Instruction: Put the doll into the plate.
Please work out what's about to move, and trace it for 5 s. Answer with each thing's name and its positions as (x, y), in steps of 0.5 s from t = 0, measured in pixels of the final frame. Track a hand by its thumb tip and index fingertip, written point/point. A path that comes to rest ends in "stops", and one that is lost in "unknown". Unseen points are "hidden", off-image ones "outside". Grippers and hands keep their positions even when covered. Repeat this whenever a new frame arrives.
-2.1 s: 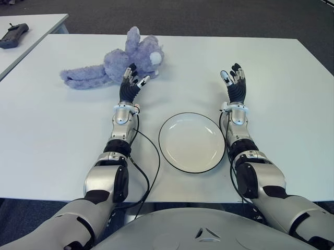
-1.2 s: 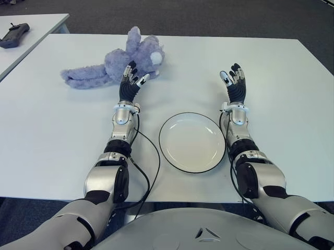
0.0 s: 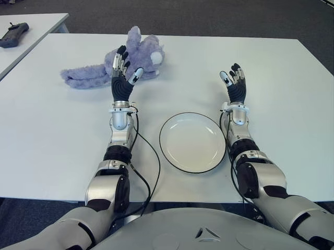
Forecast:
left robot hand: (141, 69)/(123, 46) (139, 69)/(118, 42) (138, 68)/(115, 41) (140, 68)/(118, 43) (144, 68)/(122, 47) (143, 67)/(122, 48) (142, 67)/(121, 49) (140, 65)/(119, 48) (138, 63)/(116, 44) (134, 51)/(109, 26) (130, 41)/(105, 13)

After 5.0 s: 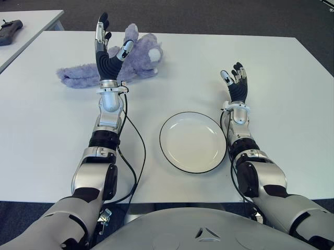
left robot hand: (130, 41)/(105, 13) (127, 36)/(100, 6) (123, 20)/(92, 1) (122, 2)/(91, 0) (128, 0)/(98, 0) (136, 2)/(108, 0) (141, 8)/(115, 0) (141, 16)/(120, 0) (139, 22)/(122, 2) (137, 24)/(121, 6) (137, 29)/(121, 10)

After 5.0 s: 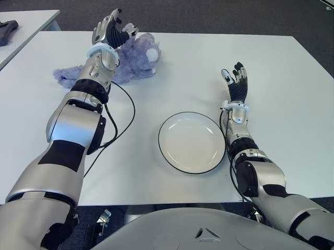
left robot hand: (137, 29)/(121, 10) (138, 33)/(122, 15) (140, 34)/(123, 18) (141, 35)/(125, 19) (143, 35)/(127, 20) (144, 35)/(128, 20) (145, 35)/(129, 20) (146, 35)/(130, 20) (145, 33)/(130, 19) (145, 31)/(129, 17) (145, 30)/(129, 16)

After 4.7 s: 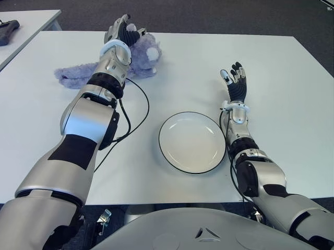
left robot hand: (145, 30)/(129, 16) (145, 29)/(129, 16) (145, 29)/(128, 15) (143, 28)/(127, 14) (146, 29)/(131, 15) (153, 31)/(138, 17) (159, 34)/(146, 20) (166, 37)/(154, 23) (168, 38)/(159, 25) (166, 40)/(159, 28) (164, 42)/(158, 31)

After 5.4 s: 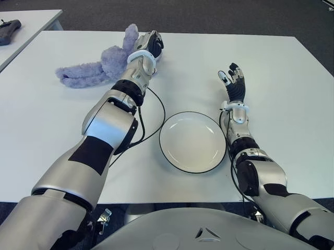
left robot hand: (161, 43)/(158, 34) (160, 43)/(156, 33) (153, 37)/(148, 27) (146, 31)/(135, 15) (142, 29)/(130, 14) (138, 27)/(125, 13) (135, 27)/(124, 17) (134, 30)/(127, 24) (133, 33)/(128, 26) stops

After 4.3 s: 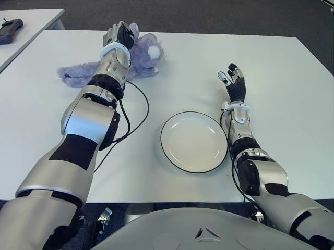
left robot hand: (132, 34)/(128, 28) (132, 34)/(128, 28) (132, 34)/(128, 28) (132, 34)/(128, 28) (135, 33)/(127, 23) (138, 31)/(127, 18) (140, 30)/(126, 15) (141, 29)/(127, 15) (142, 30)/(128, 18) (142, 33)/(128, 21) (140, 34)/(126, 22)

